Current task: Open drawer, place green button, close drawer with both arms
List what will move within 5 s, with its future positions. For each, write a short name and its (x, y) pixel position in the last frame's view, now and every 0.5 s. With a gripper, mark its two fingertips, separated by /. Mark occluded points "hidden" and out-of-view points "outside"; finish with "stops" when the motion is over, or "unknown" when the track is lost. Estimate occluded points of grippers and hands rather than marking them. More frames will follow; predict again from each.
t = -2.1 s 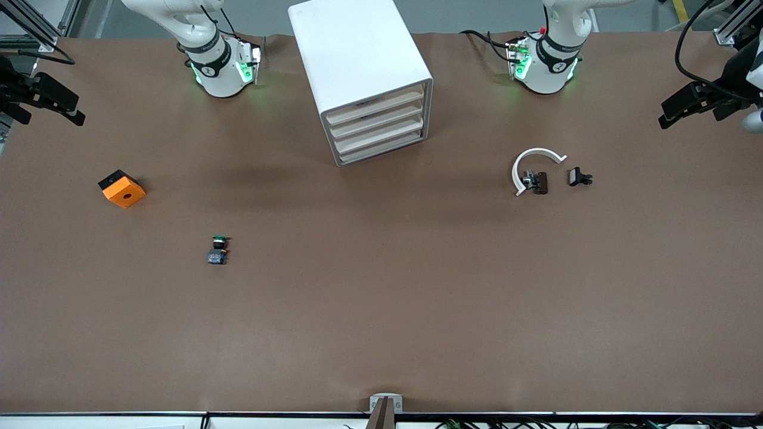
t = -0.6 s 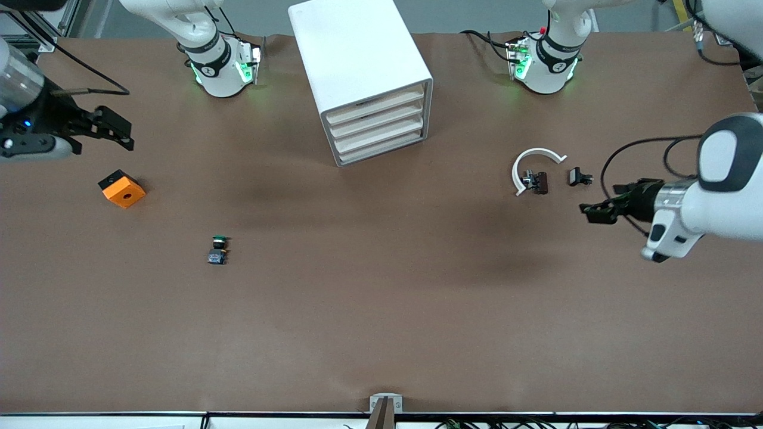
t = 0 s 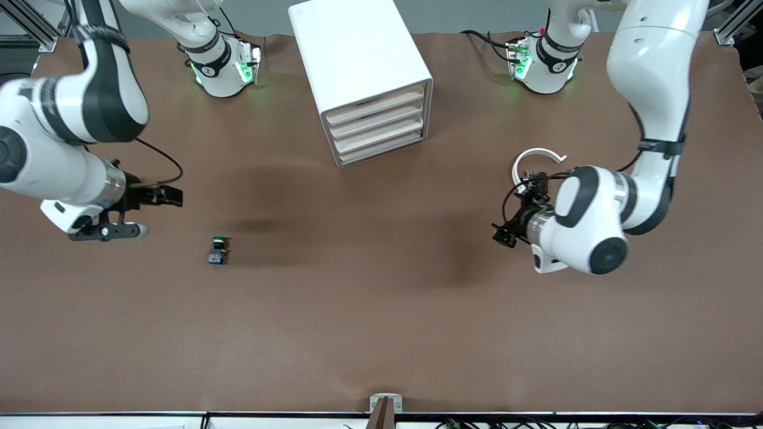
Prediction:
green push button: (218, 250) (218, 250) (218, 250) (218, 250) (218, 250) (218, 250) (217, 251) (211, 244) (219, 214) (269, 188) (327, 168)
white drawer: (373, 119) (373, 119) (373, 119) (373, 119) (373, 119) (373, 119) (375, 123) (382, 137) (385, 145) stops
robot's left gripper: (495, 225)/(516, 197) (448, 210)/(456, 179) (414, 187)/(417, 159) (395, 164)/(394, 138) (390, 150)/(387, 132) (386, 138)/(385, 127) (388, 135)/(387, 132) (399, 159)/(399, 156) (405, 175)/(404, 161) (425, 205)/(423, 177) (464, 225)/(471, 192)
robot's right gripper: (141, 206)/(180, 203) (177, 232)/(211, 232) (194, 245)/(226, 245) (200, 253)/(230, 253) (203, 256)/(231, 256) (211, 259)/(225, 259) (210, 261)/(223, 261) (200, 255)/(214, 255) (209, 223)/(224, 226) (258, 186)/(273, 194) (315, 164)/(325, 176)

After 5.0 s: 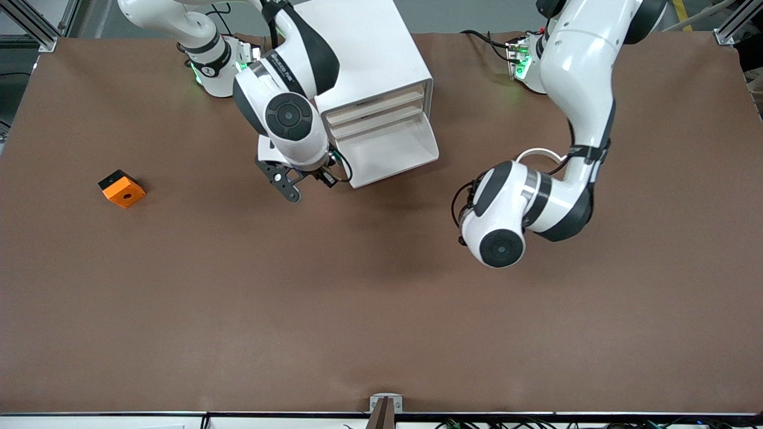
green push button: (327, 168) (361, 161) (381, 156) (384, 154) (385, 154) (385, 154) (385, 154) (385, 154) hidden hidden hidden
white drawer: (385, 145) (385, 145) (385, 145) (385, 145) (385, 145) (385, 145) (385, 145) (385, 145) (377, 127) (373, 119) (373, 119)
robot's left gripper: (464, 225)/(471, 192) (515, 240)/(536, 207) (530, 238)/(561, 212) (539, 234)/(579, 220) (519, 231)/(556, 225) (467, 215)/(501, 216) (422, 207)/(453, 205) (397, 188)/(427, 183) (376, 164)/(404, 156) (368, 152)/(395, 142) (379, 178)/(406, 165)
robot's right gripper: (315, 164)/(325, 176) (351, 155)/(358, 168) (370, 144)/(377, 156) (376, 151)/(383, 163) (375, 143)/(387, 164) (345, 104)/(366, 136) (250, 78)/(285, 108) (131, 92)/(174, 107) (81, 137)/(122, 142) (71, 136)/(115, 138) (35, 115)/(84, 118)

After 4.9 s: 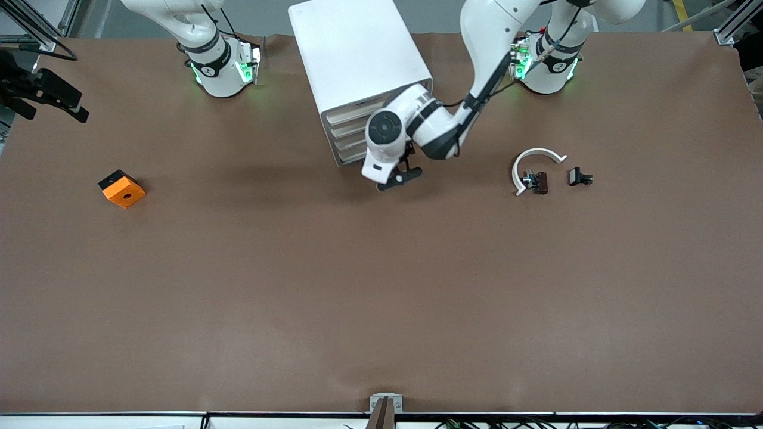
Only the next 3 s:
robot's left gripper: (375, 169)/(402, 158) (422, 230)/(450, 213) (519, 229)/(553, 207) (594, 210)/(637, 192) (644, 164)/(692, 154) (637, 138)/(685, 129) (643, 135)/(694, 130)

